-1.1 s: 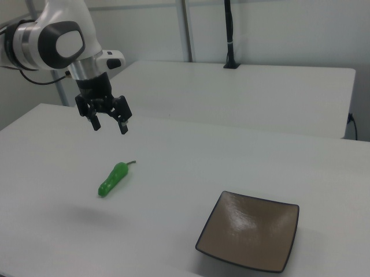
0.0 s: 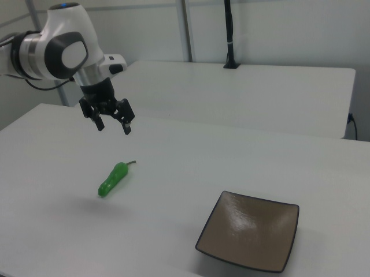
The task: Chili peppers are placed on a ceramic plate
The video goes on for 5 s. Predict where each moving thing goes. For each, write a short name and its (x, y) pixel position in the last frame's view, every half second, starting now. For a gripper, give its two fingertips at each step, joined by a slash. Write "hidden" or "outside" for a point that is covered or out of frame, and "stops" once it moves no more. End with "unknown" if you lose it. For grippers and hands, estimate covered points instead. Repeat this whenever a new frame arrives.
green chili pepper: (114, 178) (114, 178) (114, 178) (113, 178) (112, 178) (118, 169) (134, 163) (165, 167) (195, 178) (221, 195) (233, 211)
gripper: (128, 133)/(104, 130) (127, 144)/(103, 140) (125, 158)/(104, 153) (124, 172)/(103, 166) (120, 181)/(108, 177) (123, 170)/(115, 168) (142, 164)/(133, 163) (169, 164)/(159, 164) (205, 180)/(194, 180) (230, 198)/(218, 198) (238, 203)/(220, 202)

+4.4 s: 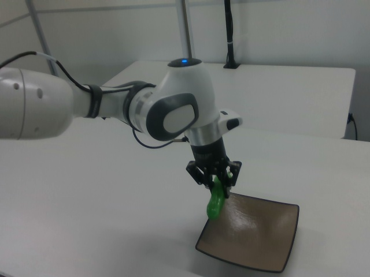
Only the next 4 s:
green chili pepper: (219, 193) (232, 209) (244, 224) (249, 230) stops
gripper: (228, 196)/(216, 196) (237, 203)/(221, 203) (244, 196)/(212, 194) (213, 175)/(185, 169) (151, 139)/(126, 132) (123, 132)/(99, 126) stops

